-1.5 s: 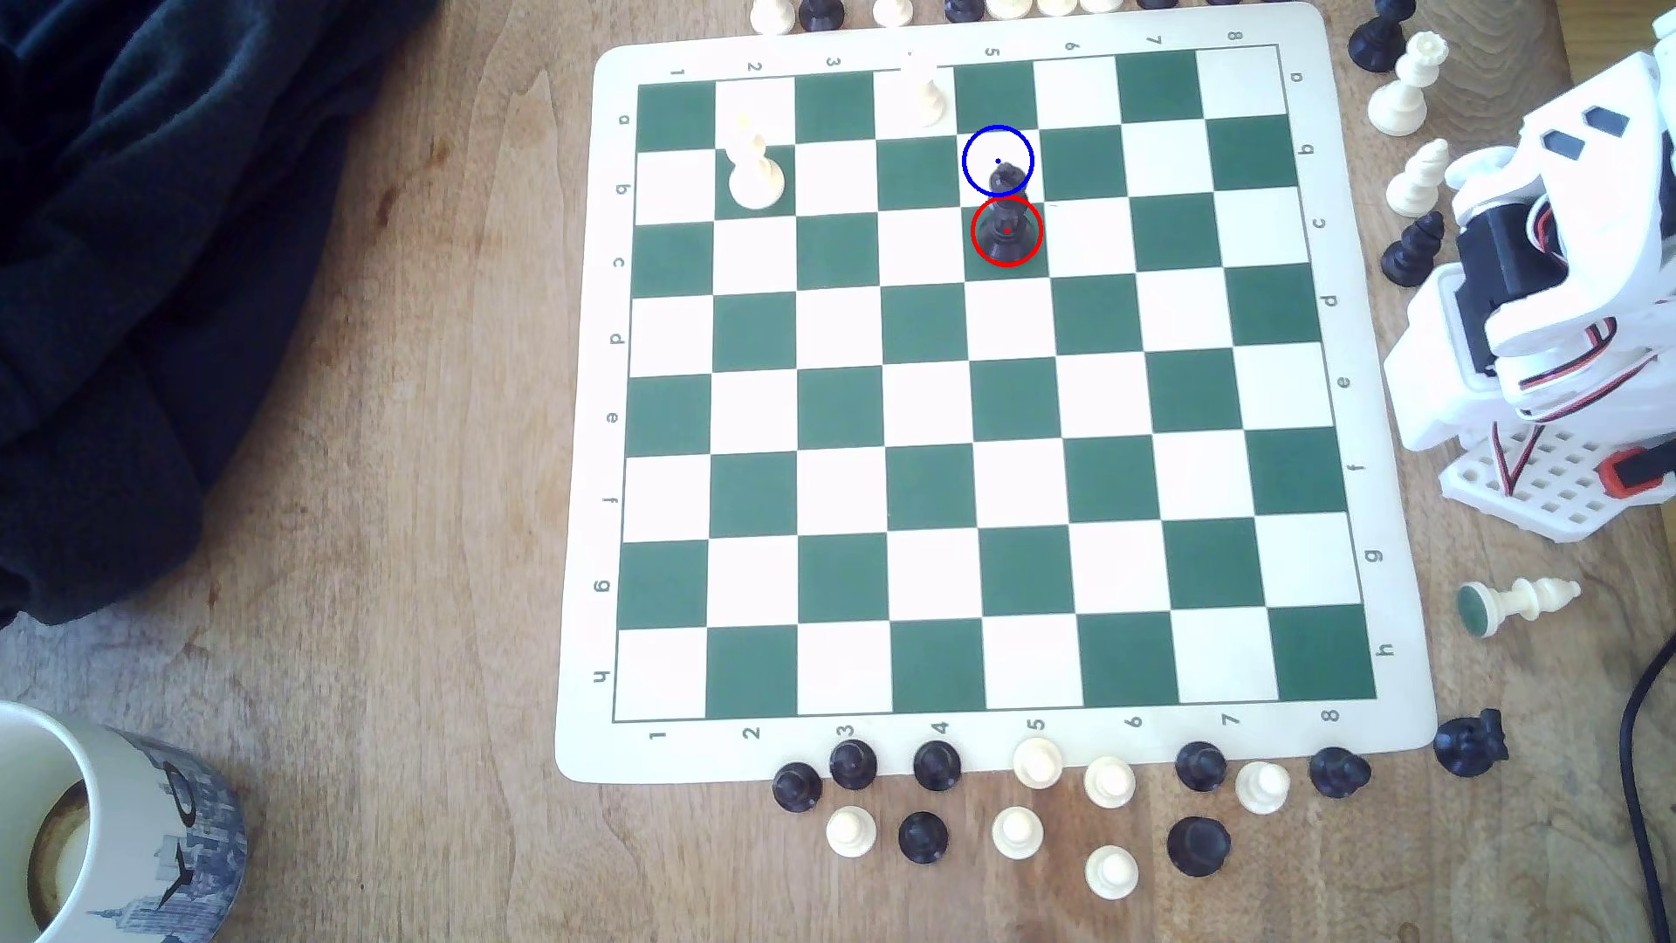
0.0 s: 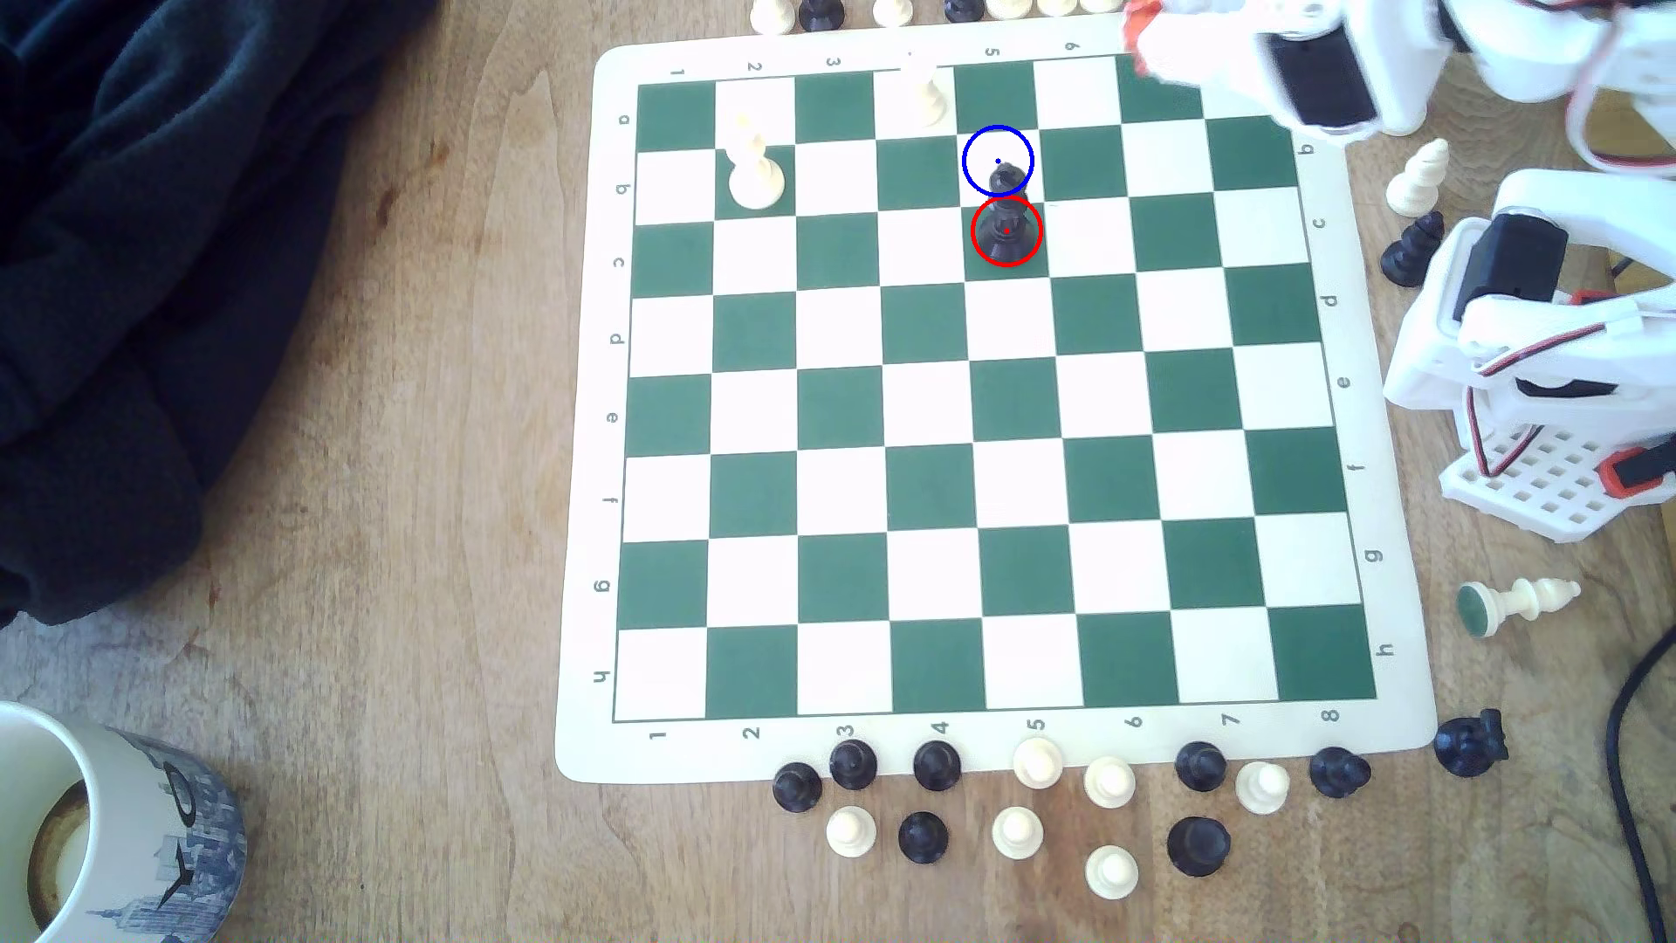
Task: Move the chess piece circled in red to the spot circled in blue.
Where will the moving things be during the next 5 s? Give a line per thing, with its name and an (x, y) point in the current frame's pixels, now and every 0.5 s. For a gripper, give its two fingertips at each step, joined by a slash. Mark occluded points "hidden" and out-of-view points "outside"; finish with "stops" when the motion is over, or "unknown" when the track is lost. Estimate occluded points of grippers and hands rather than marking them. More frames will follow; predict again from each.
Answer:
black chess king: (1006, 215) (1006, 215) (1006, 215) (1006, 215) (1007, 215) (1013, 216) (1020, 217) (1020, 197) (1009, 156) stops
gripper: (1088, 90)/(1090, 85) (1056, 162)/(1077, 125) (1032, 186)/(1058, 146) (994, 198)/(1020, 160) (991, 208)/(1017, 170) (986, 214)/(1006, 185) (990, 218)/(1000, 203) (1017, 213)/(1026, 198) (1002, 159)/(1011, 146) (986, 164)/(996, 151) (984, 152)/(993, 140)

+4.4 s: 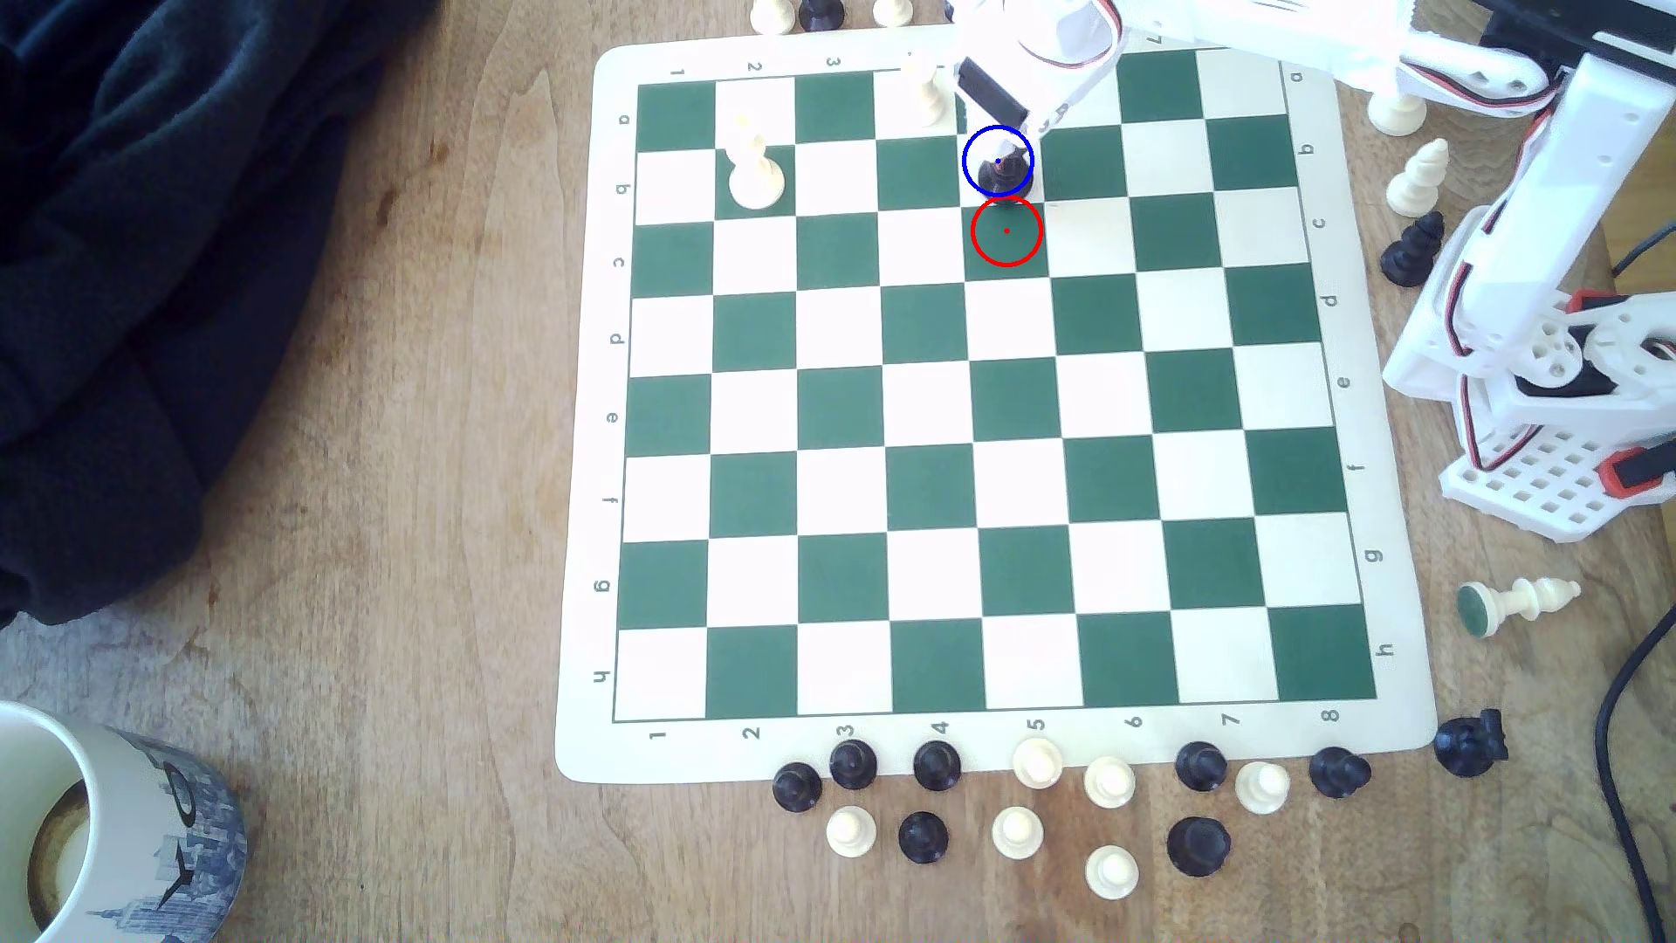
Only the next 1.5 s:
gripper: (988, 162)/(997, 149) (984, 153)/(993, 140) (980, 152)/(1003, 122) (1012, 153)/(1039, 114)

